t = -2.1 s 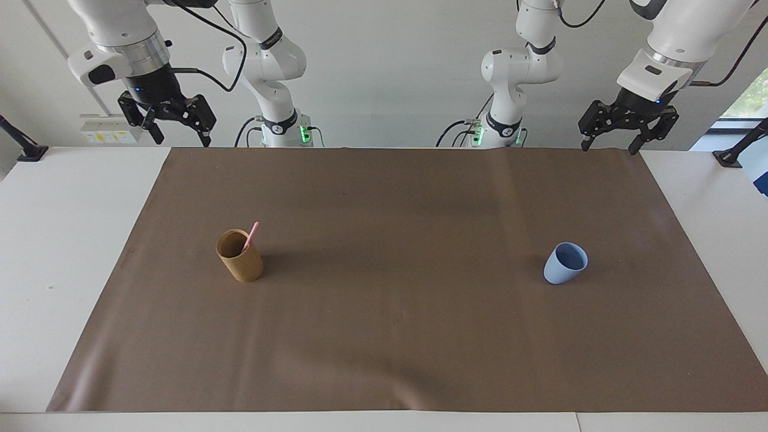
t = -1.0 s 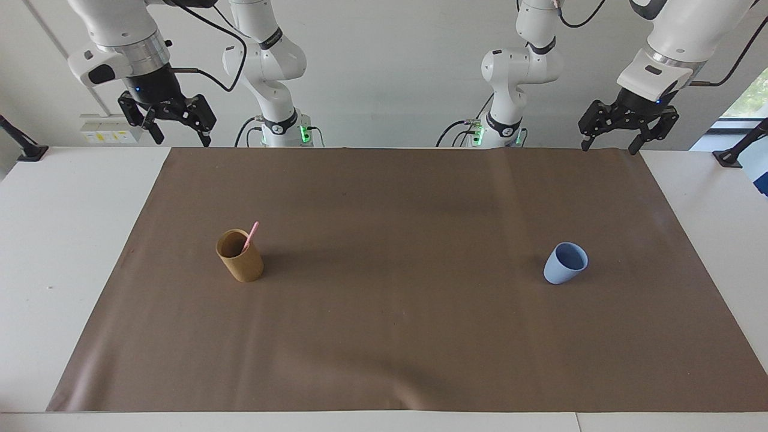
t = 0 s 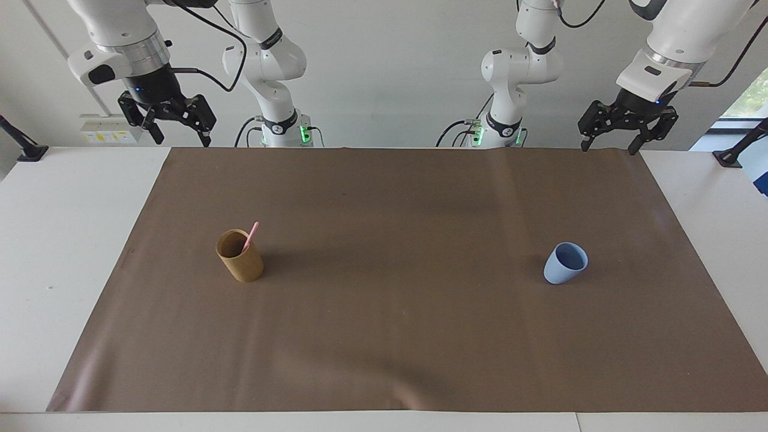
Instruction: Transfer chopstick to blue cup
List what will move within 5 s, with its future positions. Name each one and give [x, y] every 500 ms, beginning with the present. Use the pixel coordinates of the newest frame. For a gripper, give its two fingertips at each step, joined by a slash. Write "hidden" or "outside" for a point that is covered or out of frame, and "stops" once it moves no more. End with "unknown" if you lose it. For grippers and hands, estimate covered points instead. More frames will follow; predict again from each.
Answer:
left gripper: [160, 143]/[206, 145] [160, 143]/[206, 145] [160, 143]/[206, 145] [160, 143]/[206, 145] [160, 143]/[206, 145] [160, 143]/[206, 145] [160, 143]/[206, 145] [160, 143]/[206, 145] [162, 147]/[208, 150] [174, 166]/[218, 171] [205, 207]/[240, 214]
right gripper: [584, 150]/[632, 154] [584, 150]/[632, 154] [584, 150]/[631, 154] [585, 151]/[632, 154] [586, 159]/[634, 164] [583, 191]/[631, 197] [583, 231]/[627, 237] [576, 254]/[616, 260] [575, 262]/[600, 267] [575, 264]/[587, 268] [565, 262]/[570, 264]

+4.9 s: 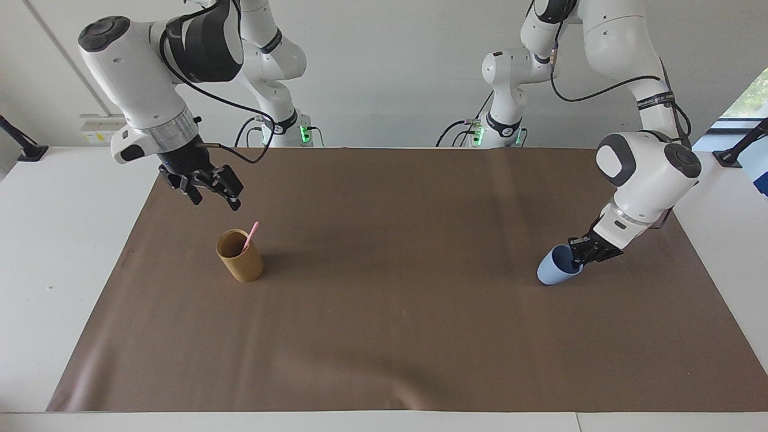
blue cup: [559, 265] [520, 258] [435, 239] [406, 235] stops
pink chopstick: [246, 247] [246, 247] [246, 247] [245, 249] [248, 251] [242, 248] [237, 235] [242, 198] [305, 161] [372, 162] [408, 186]
left gripper: [197, 203]/[236, 209] [234, 222]/[252, 229] [254, 225]/[262, 229] [253, 223]/[260, 226] [248, 220]/[253, 221] [242, 217]/[247, 218] [237, 202]/[242, 203] [239, 160]/[244, 161] [302, 122]/[307, 123] [373, 126]/[377, 127] [410, 152]/[415, 154]
right gripper: [574, 264]/[578, 266] [535, 255]/[540, 258] [448, 236]/[454, 238] [418, 232]/[424, 235] [414, 230]/[423, 235] [406, 230]/[434, 236] [426, 222]/[468, 227] [498, 201]/[542, 205] [563, 181]/[611, 187] [590, 171]/[639, 178] [590, 171]/[639, 179]

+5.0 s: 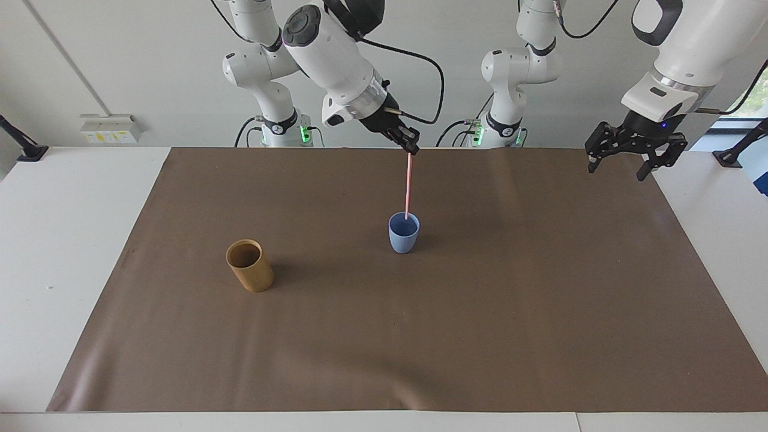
pink chopstick: [408, 185] [404, 197] [402, 208] [408, 208] stops
left gripper: [410, 151]/[415, 152] [408, 166]/[414, 167] [406, 179]/[413, 180] [382, 176]/[404, 185] [330, 174]/[366, 184] [259, 160]/[303, 166] [205, 139]/[251, 146] [184, 142]/[228, 150] [171, 147]/[214, 155] stops
right gripper: [590, 172]/[640, 180] [582, 164]/[629, 172] [577, 160]/[625, 167] stops

